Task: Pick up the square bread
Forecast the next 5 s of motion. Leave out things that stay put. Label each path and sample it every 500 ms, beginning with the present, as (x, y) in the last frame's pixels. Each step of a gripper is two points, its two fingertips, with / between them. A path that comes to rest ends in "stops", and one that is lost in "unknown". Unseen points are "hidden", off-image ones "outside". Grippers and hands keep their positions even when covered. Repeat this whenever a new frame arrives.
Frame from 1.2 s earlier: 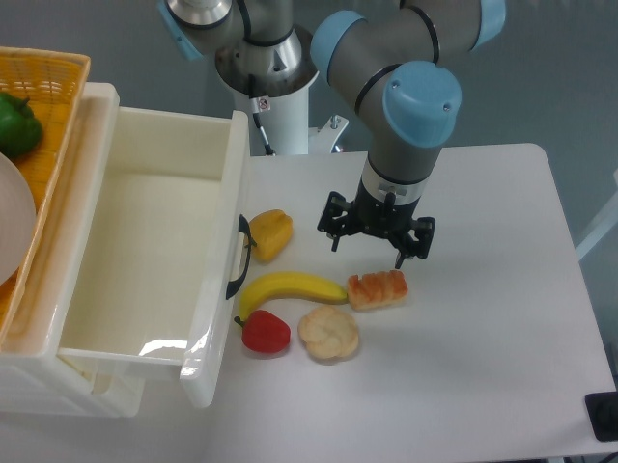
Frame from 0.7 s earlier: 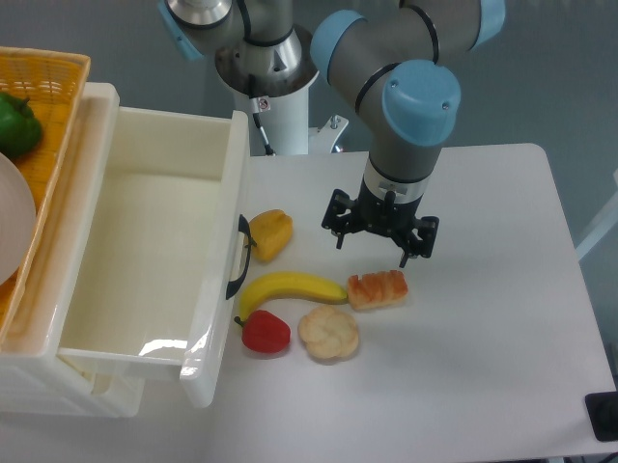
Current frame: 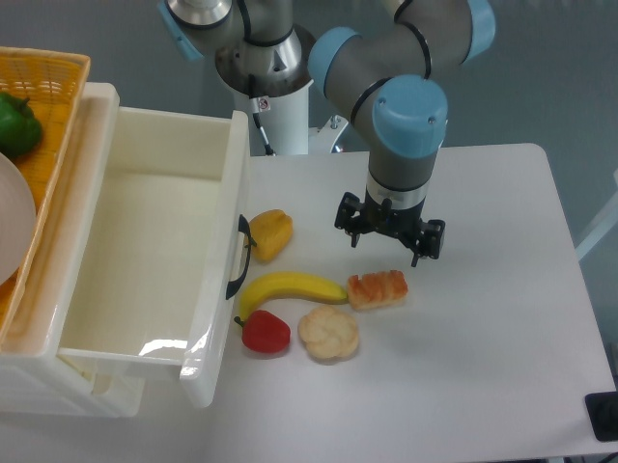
square toasted bread: (378, 289) (378, 289) (378, 289) (378, 289) (378, 289) (378, 289) (380, 291) (382, 292) (384, 293) (385, 277) (378, 251)
gripper: (415, 262)/(359, 245) (422, 267)/(379, 236) (404, 315)/(369, 278) (394, 318)/(361, 280) (387, 307)/(356, 269) (381, 302)/(351, 265) (382, 304)/(352, 268) (383, 303)/(358, 273) (380, 293)/(380, 293) (385, 281)/(385, 281) (379, 249)/(379, 249)

